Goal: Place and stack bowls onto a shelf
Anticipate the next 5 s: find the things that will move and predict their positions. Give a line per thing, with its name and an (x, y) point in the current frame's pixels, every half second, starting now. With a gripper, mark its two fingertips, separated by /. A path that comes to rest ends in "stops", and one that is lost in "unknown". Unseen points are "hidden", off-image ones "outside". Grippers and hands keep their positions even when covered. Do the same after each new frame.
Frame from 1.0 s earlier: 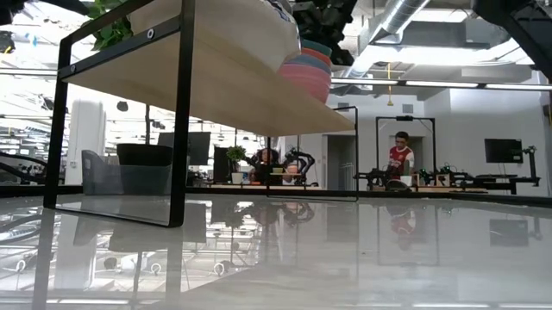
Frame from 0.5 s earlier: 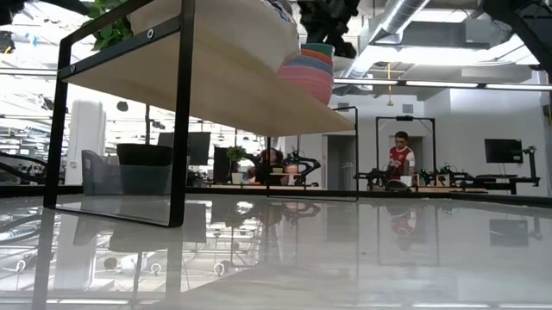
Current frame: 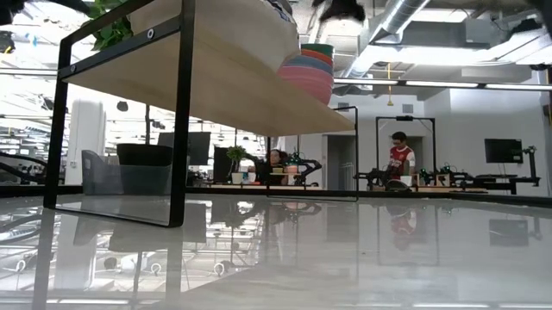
robot's left gripper: (95, 6)/outside outside outside outside (7, 28)/outside outside outside outside outside (95, 16)/outside (123, 68)/(90, 38)
robot's right gripper: (309, 13)/(315, 27) outside outside outside outside outside/(432, 8) outside/(440, 1) outside/(430, 18) outside (443, 49)/(429, 70) (443, 73)/(429, 91)

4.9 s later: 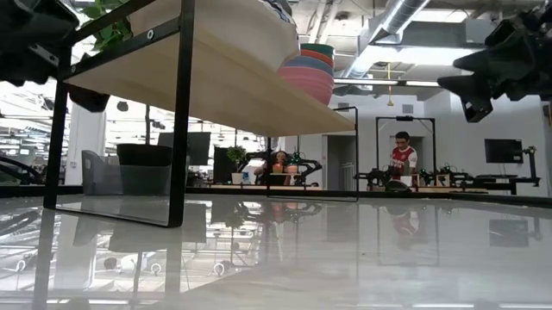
wooden shelf with black frame: (202, 96) (213, 101) (218, 102) stops
stack of large white bowls: (216, 26) (222, 34) (226, 37) stops
robot's left gripper: (116, 64)/(78, 30) (135, 66)/(111, 40) (131, 64)/(104, 38) (129, 81)/(107, 53) (127, 90)/(106, 60) stops
robot's right gripper: (443, 71)/(429, 89) (443, 80)/(428, 95) (443, 85)/(428, 98) (438, 106)/(425, 117) (438, 112)/(425, 123) stops

